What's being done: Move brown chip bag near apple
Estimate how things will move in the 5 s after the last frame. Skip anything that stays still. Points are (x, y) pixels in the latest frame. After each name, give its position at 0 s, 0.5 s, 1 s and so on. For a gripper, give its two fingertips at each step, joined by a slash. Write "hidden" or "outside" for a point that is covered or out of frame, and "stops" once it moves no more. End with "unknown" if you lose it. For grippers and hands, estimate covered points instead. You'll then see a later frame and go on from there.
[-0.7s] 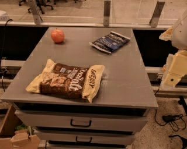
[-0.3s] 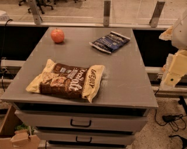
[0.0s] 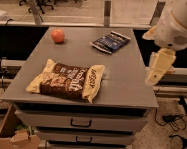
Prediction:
brown chip bag: (68, 81) (68, 81) (68, 81) (68, 81) (67, 81) (67, 80) (68, 78) (70, 74) (71, 71) (77, 55) (82, 42)
robot gripper: (143, 37)/(149, 84) (110, 46)/(120, 89) (88, 55)/(99, 96) (74, 62)/(86, 102) (70, 70)/(79, 101) (69, 76)/(74, 94) (70, 74)/(73, 84) (72, 71)/(73, 76) (73, 66)/(74, 71) (79, 50)/(80, 55) (82, 36)/(83, 40)

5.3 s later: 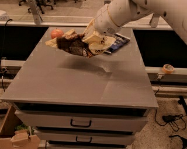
brown chip bag: (81, 43) (83, 35) (82, 29) (81, 27) (83, 27) (84, 29) (82, 30) stops
robot gripper: (83, 36)/(84, 41) (84, 27)/(84, 31) (82, 22)/(83, 26) (80, 20)/(81, 24) (81, 21)/(81, 25) (80, 24)/(81, 27) (77, 28)/(77, 32) (78, 21)/(73, 41) (79, 14)/(70, 43) (88, 5)/(78, 34) (98, 0)/(92, 24)

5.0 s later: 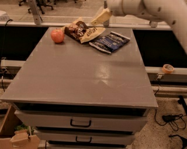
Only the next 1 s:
robot gripper: (98, 0)/(92, 24) (122, 0)/(117, 11) (126, 0)/(121, 9)

